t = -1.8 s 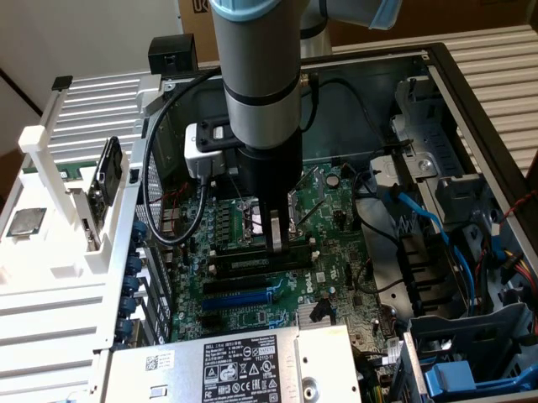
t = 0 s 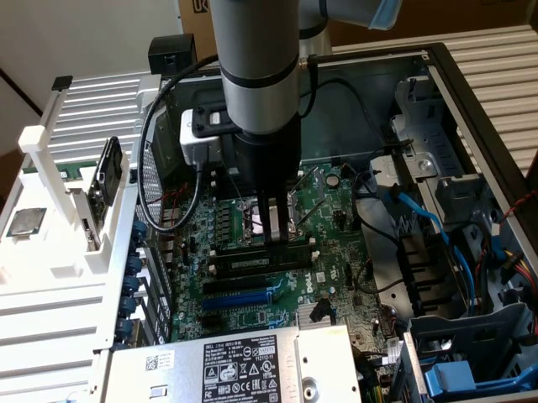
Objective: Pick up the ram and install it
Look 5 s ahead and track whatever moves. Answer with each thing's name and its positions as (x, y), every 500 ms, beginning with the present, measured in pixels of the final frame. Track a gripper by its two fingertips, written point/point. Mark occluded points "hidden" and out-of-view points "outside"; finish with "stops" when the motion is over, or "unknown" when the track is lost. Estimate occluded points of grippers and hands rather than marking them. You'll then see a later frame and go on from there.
black robot gripper: (277, 257)/(277, 245) (275, 254)/(274, 240) (275, 254)/(274, 240) (275, 254)/(274, 240) (272, 251)/(271, 241) (269, 249)/(268, 242) stops

